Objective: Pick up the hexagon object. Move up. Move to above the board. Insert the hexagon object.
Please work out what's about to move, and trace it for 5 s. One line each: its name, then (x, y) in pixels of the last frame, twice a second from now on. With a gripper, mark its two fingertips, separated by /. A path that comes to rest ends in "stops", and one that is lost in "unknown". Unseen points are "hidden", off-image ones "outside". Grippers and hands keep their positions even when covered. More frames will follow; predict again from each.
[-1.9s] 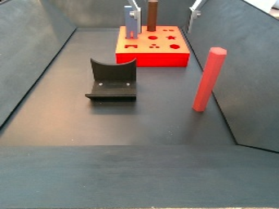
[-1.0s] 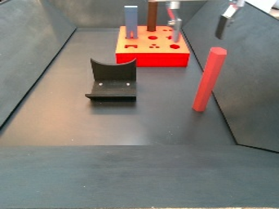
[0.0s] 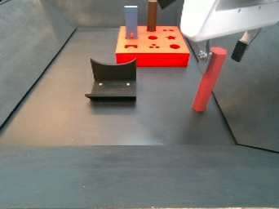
red hexagonal peg: (210, 79) (213, 78) (212, 76) (213, 72) (224, 57) (233, 44) (240, 36) (246, 28) (250, 23) stops
gripper: (205, 70)/(234, 60) (214, 70)/(226, 65) (213, 68)/(225, 64) (212, 65)/(224, 61) (218, 46)/(231, 42) (240, 25)/(255, 21) outside outside stops

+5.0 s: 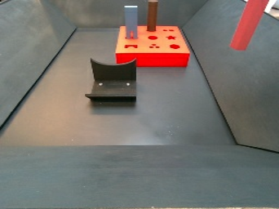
red hexagonal peg: (250, 23) (250, 23) (250, 23) (250, 23) (250, 23) (218, 13) (190, 5) (174, 0) hidden hidden (184, 15)

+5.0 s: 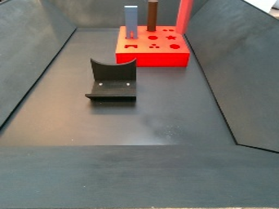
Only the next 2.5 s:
red hexagonal peg: (184, 15) (178, 21) (179, 22) (178, 24) (179, 24) (180, 24)
gripper: outside (174, 2)/(188, 3) (175, 4)/(189, 5) (173, 7)/(186, 8) (174, 8)/(187, 8) (175, 17)/(187, 17)

